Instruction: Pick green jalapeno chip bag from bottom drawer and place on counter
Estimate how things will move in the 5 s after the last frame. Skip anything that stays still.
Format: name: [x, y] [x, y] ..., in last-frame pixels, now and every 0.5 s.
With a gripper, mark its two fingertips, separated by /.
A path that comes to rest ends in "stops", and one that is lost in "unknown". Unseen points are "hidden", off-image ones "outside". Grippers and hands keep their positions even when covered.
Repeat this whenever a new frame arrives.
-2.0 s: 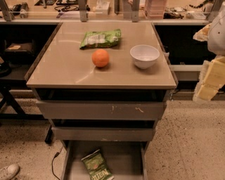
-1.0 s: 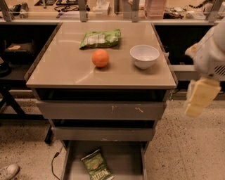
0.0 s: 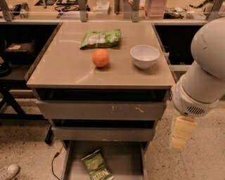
robot gripper with yellow fingers: [176, 148]/[171, 90] [161, 166]/[159, 112] [134, 179]/[134, 145] [131, 179]/[133, 149] [123, 179]/[125, 151] [114, 179]/[120, 153] [105, 179]/[114, 155] [101, 179]/[108, 156] [98, 179]/[107, 157] [96, 179]/[106, 159] [93, 179]/[104, 159]

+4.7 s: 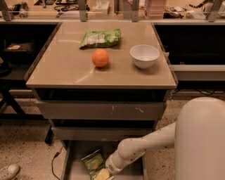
green jalapeno chip bag: [97, 168] [97, 168] [97, 168] [97, 168] [97, 168] [97, 168] [97, 168] [97, 168] [97, 168] [97, 168] [93, 171]
robot gripper with yellow fingers: [95, 179]/[105, 160] [91, 179]/[103, 159] [89, 179]/[101, 158] [87, 178]/[100, 157] [85, 176]/[99, 157] [86, 177]/[100, 159] [87, 179]/[100, 162] [87, 179]/[100, 164] [88, 179]/[101, 165] [87, 179]/[99, 167] [89, 179]/[97, 170]

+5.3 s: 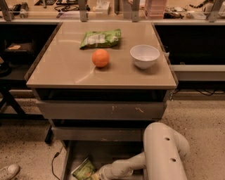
green jalapeno chip bag: [89, 175] [90, 171] [92, 167] [93, 165] [94, 165] [95, 165] [94, 163] [93, 162] [91, 159] [87, 155] [75, 146]
robot gripper with yellow fingers: [91, 177]/[94, 173] [93, 173]/[95, 169] [95, 168]/[97, 165] [97, 166]/[98, 163] [99, 166]/[100, 163] [100, 166]/[101, 163] [100, 165]/[101, 162] [100, 164]/[100, 160] [99, 160]/[99, 157] [96, 156]/[97, 152] [85, 146]/[85, 141]

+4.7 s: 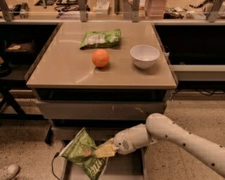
green jalapeno chip bag: [86, 154] [69, 142] [52, 129] [49, 125] [53, 115] [60, 100] [63, 82] [61, 78] [59, 69] [57, 60] [55, 58]
robot gripper with yellow fingers: [95, 155]/[96, 150] [80, 141]/[80, 136] [64, 126]/[64, 121] [60, 122]/[61, 117] [63, 112]/[64, 108] [67, 97]/[68, 93] [69, 78]/[69, 75] [66, 74]/[67, 70] [64, 64]/[65, 60] [60, 55]/[61, 51] [58, 52]/[59, 49]

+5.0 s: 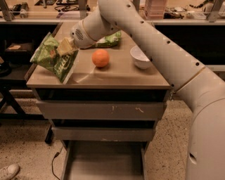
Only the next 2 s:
green jalapeno chip bag: [55, 58] [55, 58] [57, 61] [59, 64] [62, 64]
robot gripper with yellow fingers: [58, 52]/[59, 49] [57, 52]/[58, 49] [54, 54]/[61, 48] [50, 56]/[66, 45] [45, 54]/[73, 41]

